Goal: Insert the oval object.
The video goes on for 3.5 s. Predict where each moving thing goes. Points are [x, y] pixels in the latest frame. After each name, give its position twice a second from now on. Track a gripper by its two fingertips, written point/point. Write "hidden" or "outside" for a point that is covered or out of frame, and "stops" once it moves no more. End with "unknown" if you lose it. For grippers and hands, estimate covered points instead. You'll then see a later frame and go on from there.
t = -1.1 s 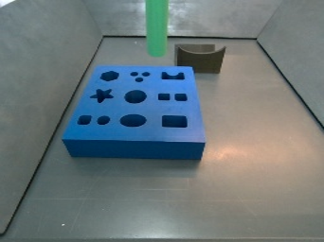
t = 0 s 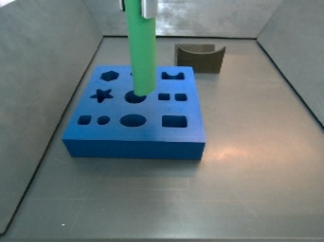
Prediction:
green oval peg: [142, 42] [140, 50] [137, 58] [133, 69] [131, 78] [130, 79] [130, 83] [131, 102]
robot gripper: [149, 18]/[127, 11] [143, 33]/[133, 23] [134, 46]/[136, 34] [126, 58]/[135, 45] [121, 69]/[133, 55] [121, 70]/[133, 57] [122, 75]/[133, 62] [123, 97]/[133, 84]

